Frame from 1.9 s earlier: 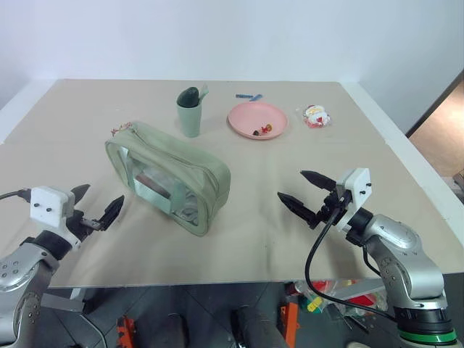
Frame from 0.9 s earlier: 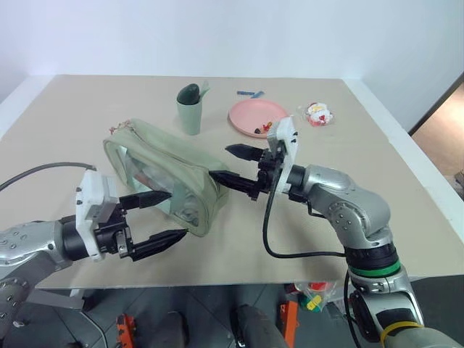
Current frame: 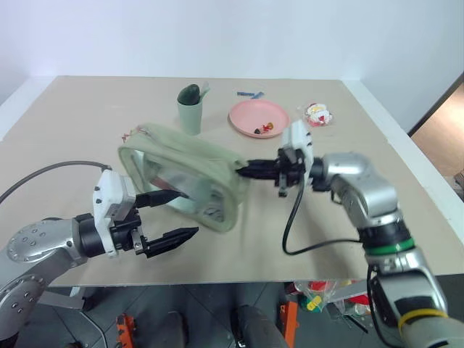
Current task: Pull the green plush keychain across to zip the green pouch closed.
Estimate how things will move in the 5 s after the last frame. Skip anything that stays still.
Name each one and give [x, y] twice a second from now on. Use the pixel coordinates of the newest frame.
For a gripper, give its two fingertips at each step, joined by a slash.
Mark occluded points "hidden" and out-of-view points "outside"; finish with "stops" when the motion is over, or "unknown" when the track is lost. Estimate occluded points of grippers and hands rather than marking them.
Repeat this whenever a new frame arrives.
green zippered pouch: [184, 176] [213, 168] [222, 164] [223, 164] [221, 165] [219, 172] [221, 177] stops
green plush keychain: [135, 141] [159, 138] [169, 136] [170, 135] [169, 135] [159, 150] [157, 158] [156, 158] [156, 158] [163, 156] [188, 150]
left gripper: [181, 194]/[199, 228] [187, 188]/[205, 223] [190, 186]/[208, 220] [190, 184]/[207, 218] [190, 188]/[207, 221] [190, 191]/[206, 224] [153, 165]/[177, 187] [138, 159]/[145, 162] [146, 158]/[148, 158] [160, 158]/[162, 161] [185, 147]/[188, 151]
right gripper: [239, 165]/[235, 171] [267, 121]/[261, 141] [278, 132]/[264, 159] [273, 155]/[264, 169] [267, 161]/[263, 165] [270, 161]/[267, 166] [272, 168]/[269, 173] [270, 171]/[267, 176] stops

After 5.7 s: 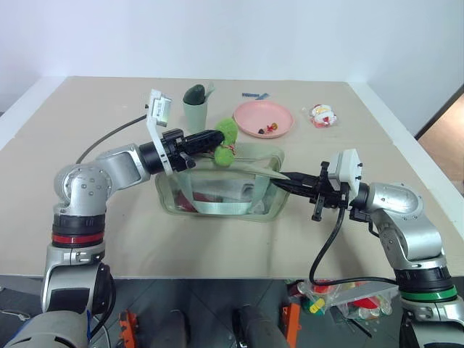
green zippered pouch: [220, 180] [220, 180] [220, 180] [220, 180] [220, 180] [222, 180] [228, 181] [231, 181] [231, 181] [236, 165] [241, 155]
green plush keychain: [225, 142] [219, 151] [220, 149] [225, 146] [225, 146] [227, 145] [232, 144] [233, 143] [233, 142] [293, 116] [324, 122]
left gripper: [221, 132]/[224, 137] [199, 145]/[217, 165] [181, 153]/[197, 181] [160, 150]/[178, 172] [160, 162]/[171, 172] [169, 167]/[174, 170] [174, 167]/[178, 170] [176, 166]/[181, 169] [176, 166]/[181, 169] [183, 156]/[188, 159] [189, 149]/[194, 151]
right gripper: [273, 174]/[270, 179] [272, 173]/[269, 178] [270, 172]/[267, 177] [270, 173]/[267, 178] [271, 172]/[267, 181] [271, 155]/[264, 178] [248, 112]/[238, 137] [231, 122]/[220, 143] [228, 131]/[224, 136] [294, 103]/[289, 108] [327, 111]/[322, 116]

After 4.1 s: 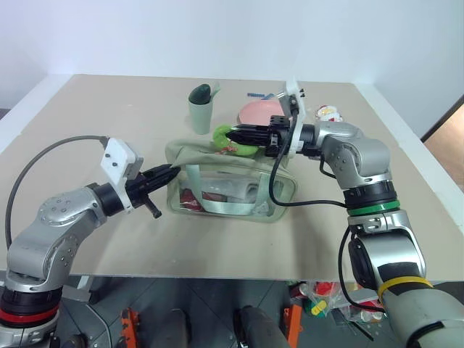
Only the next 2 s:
green zippered pouch: [231, 181] [238, 161] [241, 156] stops
green plush keychain: [234, 141] [308, 110] [317, 135] [297, 173] [297, 173]
left gripper: [176, 166]/[181, 169] [185, 154]/[189, 156] [190, 149]/[194, 151] [188, 149]/[196, 153] [173, 144]/[193, 157]
right gripper: [229, 130]/[225, 135] [310, 96]/[305, 101] [319, 125]/[314, 130] [299, 160]/[291, 171] [325, 139]/[302, 153]

